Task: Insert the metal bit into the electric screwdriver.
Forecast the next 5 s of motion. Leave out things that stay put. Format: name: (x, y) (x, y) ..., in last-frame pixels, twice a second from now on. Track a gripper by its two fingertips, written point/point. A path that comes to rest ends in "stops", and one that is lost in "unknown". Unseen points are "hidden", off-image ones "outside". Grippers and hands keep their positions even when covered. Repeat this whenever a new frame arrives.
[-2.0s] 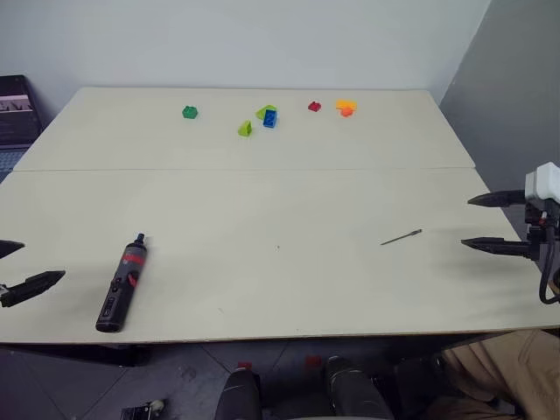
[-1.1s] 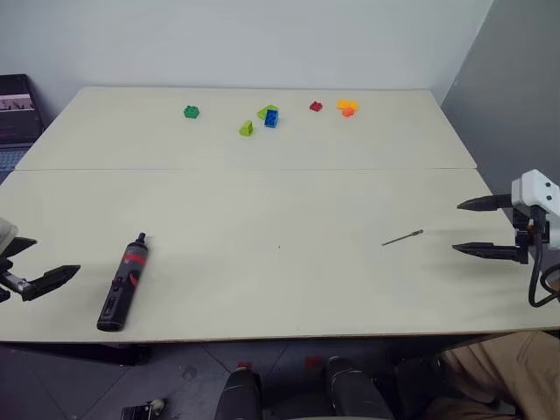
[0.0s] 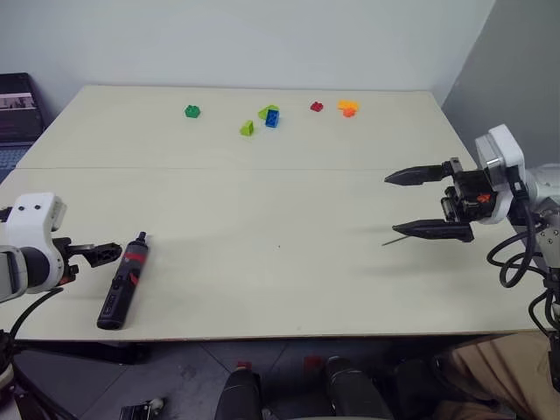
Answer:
black electric screwdriver: (123, 284) (123, 284) (123, 284) (123, 284) (123, 284) (133, 275) (161, 249) (250, 200) (301, 187) (304, 196) (299, 200)
left gripper: (72, 241)/(122, 249) (88, 234)/(136, 244) (112, 230)/(154, 247) (121, 228)/(158, 242) (128, 230)/(166, 243) (138, 230)/(170, 239) (164, 210)/(189, 218) (254, 164)/(274, 173) (301, 155)/(321, 162) (301, 166)/(321, 176) (295, 172)/(315, 182)
right gripper: (384, 180)/(392, 228) (378, 181)/(389, 230) (366, 185)/(380, 234) (365, 187)/(379, 236) (365, 194)/(379, 243) (367, 193)/(380, 243) (372, 189)/(383, 238) (388, 180)/(386, 229) (379, 165)/(365, 212) (368, 169)/(354, 215) (379, 183)/(370, 226)

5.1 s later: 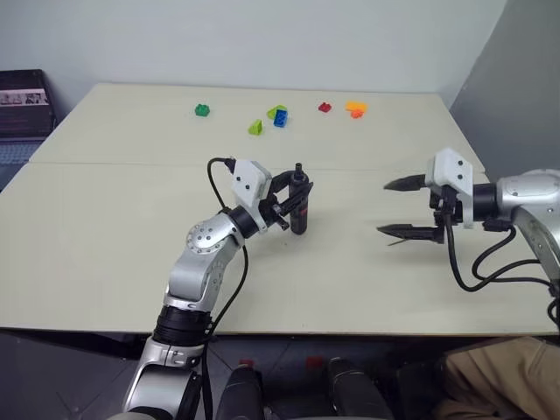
thin metal bit: (403, 237) (403, 237) (402, 236) (398, 234) (375, 192) (347, 134) (315, 109) (296, 117) (287, 129) (288, 124) (291, 128)
left gripper: (294, 172)/(313, 183) (294, 171)/(312, 181) (292, 173)/(311, 183) (290, 172)/(308, 183) (287, 166)/(307, 174) (284, 166)/(305, 174) stops
right gripper: (383, 187)/(376, 228) (398, 220)/(411, 254) (403, 226)/(408, 242) (407, 230)/(409, 234) (380, 193)/(381, 198) (347, 143)/(347, 147) (311, 123)/(311, 126) (293, 131)/(292, 134) (286, 142)/(285, 145) (286, 136)/(285, 140) (290, 140)/(289, 144)

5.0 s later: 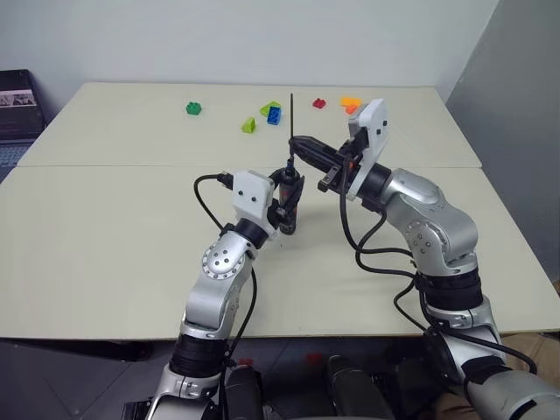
right gripper: (290, 140)/(289, 144) (289, 141)/(288, 145) (289, 143)/(289, 147) (290, 144)/(289, 147) (290, 144)/(289, 147) (289, 144)/(289, 147) (290, 144)/(290, 148) (289, 144)/(289, 148) (287, 145)/(287, 148) (291, 148)/(291, 152) (291, 153)/(292, 162)

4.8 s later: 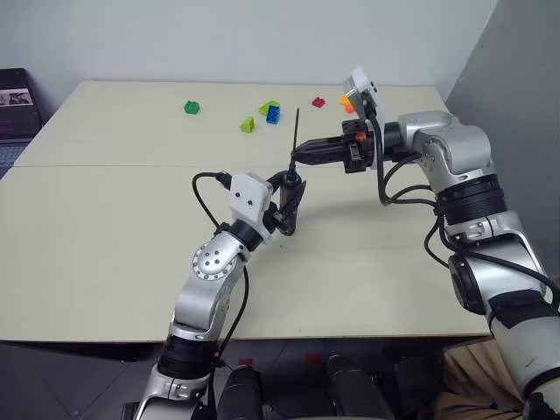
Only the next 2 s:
black electric screwdriver: (290, 201) (288, 200) (277, 180) (264, 175) (254, 195)
thin metal bit: (295, 138) (291, 136) (294, 124) (303, 139) (318, 202)
left gripper: (286, 171)/(306, 181) (284, 171)/(304, 181) (276, 156)/(295, 169) (272, 157)/(284, 171) (277, 192)/(276, 207)
right gripper: (291, 152)/(291, 156) (291, 153)/(293, 172) (340, 139)/(333, 170) (386, 148)/(373, 187) (421, 175)/(406, 222)

